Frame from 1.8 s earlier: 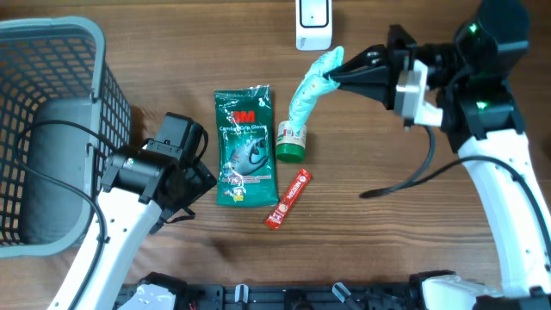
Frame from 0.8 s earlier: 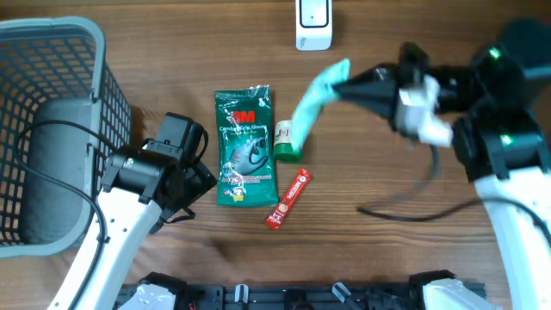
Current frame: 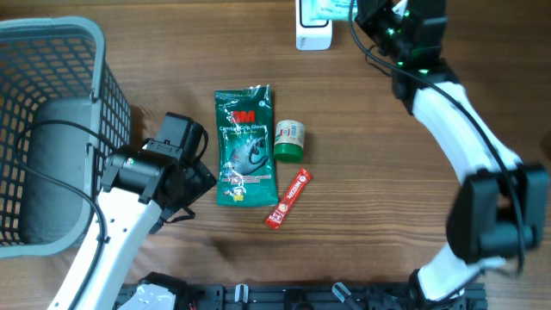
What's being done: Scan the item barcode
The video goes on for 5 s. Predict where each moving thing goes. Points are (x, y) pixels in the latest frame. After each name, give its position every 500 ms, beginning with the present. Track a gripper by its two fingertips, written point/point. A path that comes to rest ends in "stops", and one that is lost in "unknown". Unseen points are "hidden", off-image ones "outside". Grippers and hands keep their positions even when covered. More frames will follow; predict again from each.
light teal packet: (334, 7) (352, 15) (393, 28) (528, 114) (524, 116) stops
robot's right gripper: outside outside (410, 18)/(410, 18) outside outside (530, 45)/(539, 98) (506, 71)/(524, 120) (393, 82)/(427, 108) (288, 116)/(323, 135) (273, 129)/(313, 131) (272, 145)/(308, 162)

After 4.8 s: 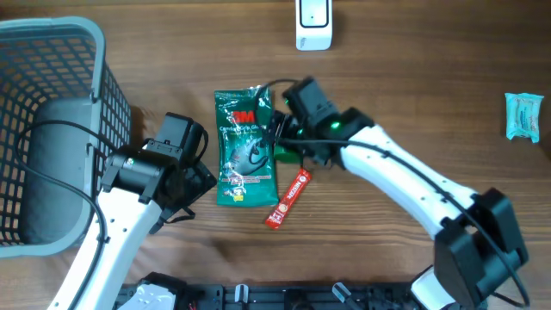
small jar with green lid: (289, 141) (289, 141) hidden (289, 141) (286, 152) (319, 173) (340, 171) stops
robot's right gripper: (266, 135)/(303, 151) (270, 140)/(305, 158) (274, 152)/(297, 161) (279, 152)/(304, 160) (271, 156)/(298, 163) (307, 194)/(335, 200) (333, 183)/(360, 176) (331, 187)/(367, 177) (316, 155)/(358, 163) (322, 161)/(361, 176) (326, 176)/(356, 176)

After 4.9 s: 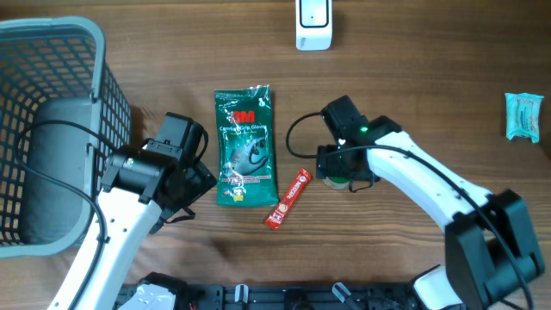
small jar with green lid: (337, 170) (339, 170) (310, 159) (282, 151) (265, 86) (273, 24) (298, 10) (304, 9) (300, 3) (329, 3) (459, 37)
robot's right gripper: (324, 170)/(358, 172) (321, 178)/(346, 177) (284, 144)/(300, 126) (279, 176)/(272, 140) (249, 115)/(255, 84) outside/(265, 11) outside/(288, 22) outside/(296, 1) outside/(287, 1) outside/(313, 14) (481, 42)/(509, 64)

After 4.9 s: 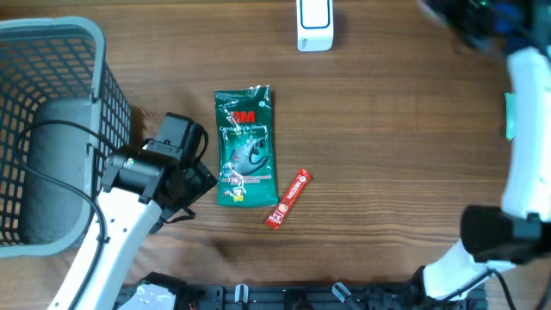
small jar with green lid: (435, 7) (518, 119) (532, 151) stops
red Nescafe stick sachet: (288, 199) (288, 199) (288, 199) (288, 199) (288, 199) (288, 199) (293, 204) (308, 219) (296, 199) (285, 179) (274, 157)
robot's right gripper: (448, 11)/(474, 34) (502, 117)/(524, 137) (542, 138)/outside (543, 114)/outside (373, 125)/(403, 150) (292, 181)/(315, 194) (282, 200)/(294, 206) (309, 221)/(309, 222) (284, 208)/(284, 208) (282, 177)/(282, 178) (275, 157)/(275, 157)

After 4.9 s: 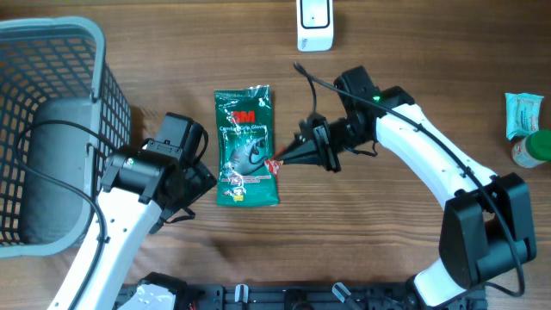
red Nescafe stick sachet: (275, 164) (268, 129) (263, 106) (270, 99) (295, 77) (325, 20) (328, 15) (393, 33) (548, 75) (549, 115) (549, 123)
robot's right gripper: (276, 160)/(276, 160) (266, 132)/(266, 132) (262, 113)/(261, 113) (262, 112)/(262, 112) (295, 88)/(295, 88) (324, 12)/(324, 12) (327, 4)/(327, 4) (413, 17)/(413, 17) outside outside (374, 35)/(405, 54)

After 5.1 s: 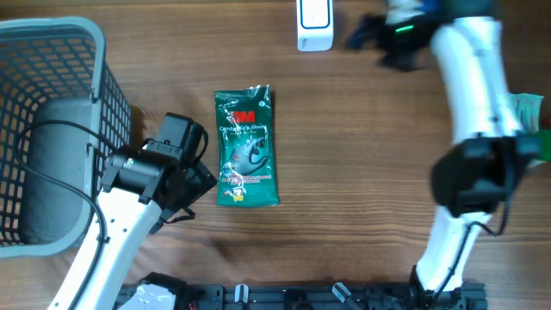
green 3M glove package: (245, 146) (245, 146) (247, 145) (292, 163) (290, 167) (290, 160) (307, 145) (318, 137) (310, 134) (302, 130) (295, 126)
robot's left gripper: (160, 213)/(199, 184) (160, 213)/(199, 184) (160, 213)/(199, 184) (160, 213)/(199, 184) (160, 213)/(199, 184) (160, 213)/(199, 184) (172, 186)/(209, 155) (238, 139)/(271, 124) (248, 134)/(280, 120) (267, 107)/(291, 100) (286, 106)/(287, 106)
robot's right gripper: (328, 55)/(363, 67) (249, 143)/(285, 137) (260, 152)/(261, 152) (308, 171)/(309, 171) (305, 169)/(306, 169) (301, 167)/(302, 167) (339, 138)/(339, 138) (339, 137)/(340, 138) (330, 132)/(331, 132) (329, 131)/(329, 131) (324, 132)/(329, 130)

